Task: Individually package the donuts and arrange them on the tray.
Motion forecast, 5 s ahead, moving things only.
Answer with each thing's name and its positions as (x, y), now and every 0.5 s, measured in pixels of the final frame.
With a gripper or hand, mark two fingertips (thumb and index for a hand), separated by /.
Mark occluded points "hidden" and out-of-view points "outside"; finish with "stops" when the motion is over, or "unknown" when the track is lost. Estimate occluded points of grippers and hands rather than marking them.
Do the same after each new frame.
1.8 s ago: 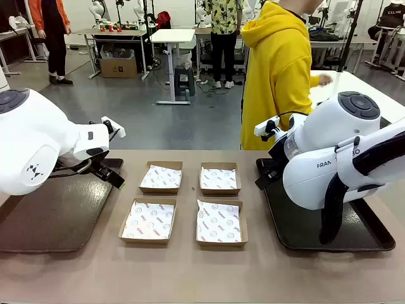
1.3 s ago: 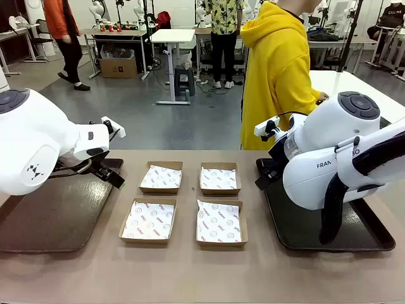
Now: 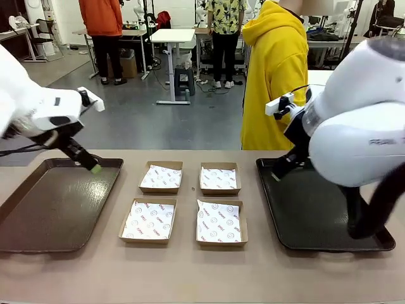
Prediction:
purple drizzled donut: hidden (321, 94) (307, 101) (280, 103) (239, 104) (212, 106) (196, 108) (181, 111) (171, 115) (170, 117) (178, 117)
chocolate sprinkle donut: hidden hidden (313, 100) (297, 102) (260, 104) (235, 107) (221, 111) (208, 114) (199, 117) (197, 118) (205, 119)
yellow frosted donut: hidden hidden (323, 111) (295, 111) (247, 113) (214, 115) (193, 118) (174, 121) (168, 128) (166, 130) (174, 131)
red frosted donut: hidden hidden (334, 105) (312, 108) (270, 112) (240, 116) (221, 120) (205, 124) (200, 128) (197, 130) (205, 132)
small black serving tray: hidden (335, 99) (326, 108) (300, 112) (256, 114) (225, 117) (205, 120) (188, 124) (183, 129) (180, 131) (188, 132)
hand on the left: outside (322, 105)/(325, 110) (304, 110)/(303, 115) (267, 109)/(263, 114) (219, 107)/(214, 112) (187, 108)/(183, 112) (166, 108)/(162, 113) (147, 111)/(143, 115) (137, 118)/(133, 123) (136, 120)/(132, 125) (146, 121)/(142, 125)
hand on the right: outside (318, 87)/(323, 89) (326, 96)/(331, 95) (317, 103)/(323, 102) (283, 108)/(290, 109) (259, 113)/(265, 114) (247, 117)/(253, 120) (236, 121)/(241, 125) (228, 123)/(233, 126) (226, 125)/(232, 126) (232, 126)/(238, 128)
robot's left gripper: (96, 171)/(74, 153) (64, 175)/(44, 155) (72, 171)/(51, 157) (50, 130)/(47, 149) (2, 121)/(10, 155) outside outside stops
robot's right gripper: (301, 160)/(278, 177) (330, 166)/(304, 186) (320, 165)/(295, 174) (341, 155)/(340, 136) (373, 178)/(393, 147) (383, 186)/(399, 157) stops

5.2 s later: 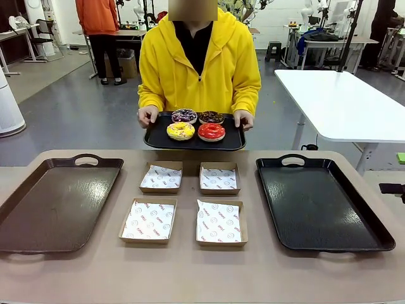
purple drizzled donut: (184, 117) (188, 115) (191, 111) (193, 110) stops
chocolate sprinkle donut: (211, 118) (214, 116) (217, 113) (218, 111) stops
yellow frosted donut: (180, 131) (185, 127) (190, 122) (191, 119) stops
red frosted donut: (211, 132) (215, 128) (219, 122) (220, 119) stops
small black serving tray: (195, 131) (200, 127) (204, 123) (205, 120) stops
hand on the left: (153, 121)/(149, 125) (158, 120)/(154, 123) (163, 120)/(157, 123) (165, 118)/(159, 121) stops
hand on the right: (237, 125)/(243, 127) (239, 123)/(245, 126) (241, 120)/(249, 123) (245, 119)/(250, 122) (244, 118)/(249, 120) (245, 117)/(249, 119) stops
robot's left gripper: outside (3, 136)/(5, 169) (88, 131)/(65, 149) (127, 158)/(99, 162) (144, 173)/(117, 172) (151, 175)/(124, 172) (150, 175)/(123, 173) (152, 172)/(127, 170) (149, 175)/(133, 173) (145, 173)/(139, 172) (144, 172)/(143, 172)

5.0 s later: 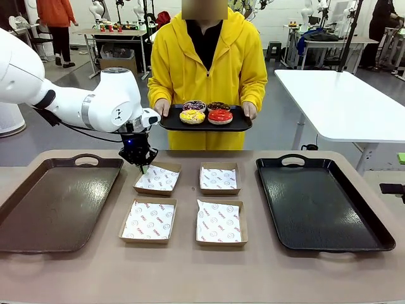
purple drizzled donut: (194, 107) (195, 107) (196, 107) (195, 106) (186, 97) (170, 122) (167, 134) (165, 135) (145, 136) (102, 147) (90, 159)
chocolate sprinkle donut: (218, 108) (219, 108) (220, 108) (221, 108) (223, 109) (227, 110) (231, 110) (227, 112) (217, 113) stops
yellow frosted donut: (192, 117) (192, 117) (194, 118) (195, 119) (198, 120) (202, 121) (205, 120) (202, 120) (193, 122) stops
red frosted donut: (220, 117) (221, 118) (222, 119) (223, 119) (225, 120) (230, 121) (233, 122) (230, 122) (220, 122) stops
small black serving tray: (206, 118) (206, 118) (208, 119) (210, 120) (212, 121) (217, 121) (220, 121) (216, 122) (206, 123) stops
paper-lined cardboard box: (158, 179) (161, 161) (162, 146) (163, 133) (163, 132) (163, 133) (163, 134) (161, 135) (141, 136) (96, 147) (84, 159)
hand on the left: (166, 115)/(161, 118) (166, 115)/(161, 119) (181, 112)/(185, 113) (190, 107)/(201, 106) (175, 96)/(185, 95) (155, 121)/(165, 125) (157, 124)/(162, 131) (167, 111)/(163, 117) (162, 117)/(158, 121) stops
hand on the right: (247, 115)/(251, 118) (248, 115)/(252, 118) (249, 116)/(254, 119) (250, 117)/(255, 119) (252, 118)/(257, 120) (256, 118)/(260, 120) (260, 119)/(264, 121) (256, 120)/(261, 122) (245, 119)/(250, 121) stops
robot's left gripper: (144, 172)/(143, 172) (144, 152)/(143, 152) (144, 125)/(143, 125) (145, 123)/(145, 123) (145, 123)/(145, 123) (145, 123)/(145, 123) (145, 123)/(145, 123) (145, 123)/(145, 123) (123, 123)/(123, 123) (77, 138)/(76, 138) (64, 149)/(64, 149)
robot's right gripper: (383, 188)/(399, 159) (383, 188)/(399, 159) (383, 188)/(398, 159) (383, 188)/(398, 159) (383, 188)/(398, 159) (383, 188)/(398, 159) (383, 188)/(398, 159) (383, 188)/(398, 159) (353, 148)/(354, 119) (295, 125)/(279, 101) (274, 136)/(255, 117)

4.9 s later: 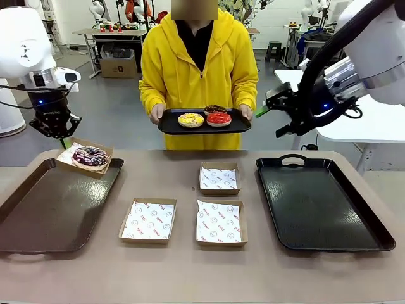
purple drizzled donut: (90, 158) (88, 160) (89, 163) (91, 173) stops
paper-lined cardboard box: (85, 158) (82, 160) (83, 163) (86, 173) stops
hand on the left: (160, 117)/(157, 122) (164, 114)/(161, 119) (167, 113)/(163, 119) stops
robot's left gripper: (66, 148)/(65, 148) (64, 150)/(64, 150) (67, 151)/(66, 151) (71, 161)/(70, 161) stops
robot's right gripper: (275, 136)/(256, 116) (277, 135)/(257, 115) (279, 137)/(258, 119) (268, 142)/(240, 135) (256, 151)/(228, 146) (256, 159)/(229, 155) (256, 160)/(230, 156) (255, 164)/(228, 161) (247, 172)/(223, 169) (245, 176)/(230, 174) (240, 177)/(239, 177)

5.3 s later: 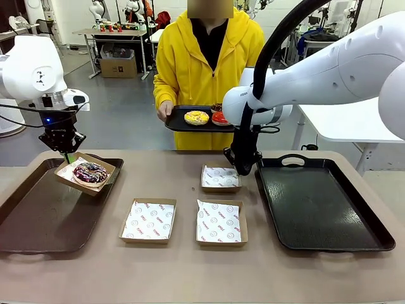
chocolate sprinkle donut: (222, 110) (221, 109) (221, 108) (221, 109) (220, 110) (217, 114) (213, 117) (226, 139) stops
yellow frosted donut: (197, 118) (196, 118) (196, 117) (195, 120) (195, 122) (196, 122) (196, 123) (198, 124) (197, 121) (190, 119) (182, 118)
red frosted donut: (223, 118) (223, 118) (223, 117) (223, 119) (223, 120) (224, 121) (225, 122) (227, 122) (225, 120) (218, 119) (210, 118)
small black serving tray: (211, 119) (210, 119) (209, 118) (209, 121) (210, 122) (210, 123) (211, 123) (213, 124) (211, 122) (204, 121) (195, 120)
paper-lined cardboard box: (221, 177) (225, 162) (228, 138) (228, 139) stops
hand on the left: (169, 114)/(165, 119) (168, 114)/(164, 119) (168, 114)/(164, 118) (193, 112)/(197, 114) (212, 111)/(222, 112) (205, 116)/(216, 117) (199, 121)/(209, 123) (212, 144)/(224, 144) (178, 119)/(172, 129) (162, 114)/(154, 123) (153, 117)/(149, 121)
robot's left gripper: (70, 162)/(69, 162) (70, 162)/(69, 162) (70, 162)/(69, 162) (70, 162)/(69, 162) (70, 163)/(70, 163) (75, 164)/(70, 164) (82, 163)/(64, 163) (88, 152)/(71, 155) (36, 123)/(32, 138) outside outside
robot's right gripper: (239, 174)/(239, 174) (247, 156)/(247, 155) (250, 135)/(249, 135) stops

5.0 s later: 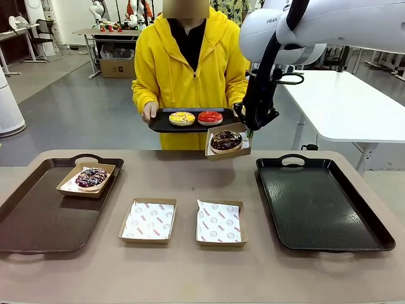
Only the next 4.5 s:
chocolate sprinkle donut: (226, 141) (226, 141) (226, 141) (226, 141) (226, 142) (250, 142) (290, 143) (301, 157) (299, 163) (298, 162)
yellow frosted donut: (182, 118) (187, 118) (192, 117) (195, 116) stops
red frosted donut: (210, 118) (215, 117) (220, 117) (223, 116) stops
small black serving tray: (195, 120) (200, 119) (205, 119) (208, 118) stops
paper-lined cardboard box: (228, 142) (228, 142) (228, 142) (228, 142) (228, 142) (254, 143) (297, 143) (307, 155) (305, 161) (304, 161)
hand on the left: (153, 117)/(149, 121) (158, 115)/(154, 120) (163, 114)/(159, 119) (167, 113)/(162, 118) stops
hand on the right: (235, 115)/(240, 118) outside outside outside outside outside (251, 114)/(256, 117) stops
robot's left gripper: outside outside outside outside outside outside (27, 93)/(12, 115) (86, 126)/(63, 139) (105, 144)/(81, 148) (106, 147)/(82, 150)
robot's right gripper: (250, 136)/(249, 136) (250, 136)/(249, 136) (250, 136)/(249, 136) (250, 136)/(249, 136) (250, 136)/(249, 136) (261, 132)/(261, 132) (314, 134)/(313, 134) (325, 150)/(324, 150) (320, 154)/(320, 154) (320, 154)/(320, 154)

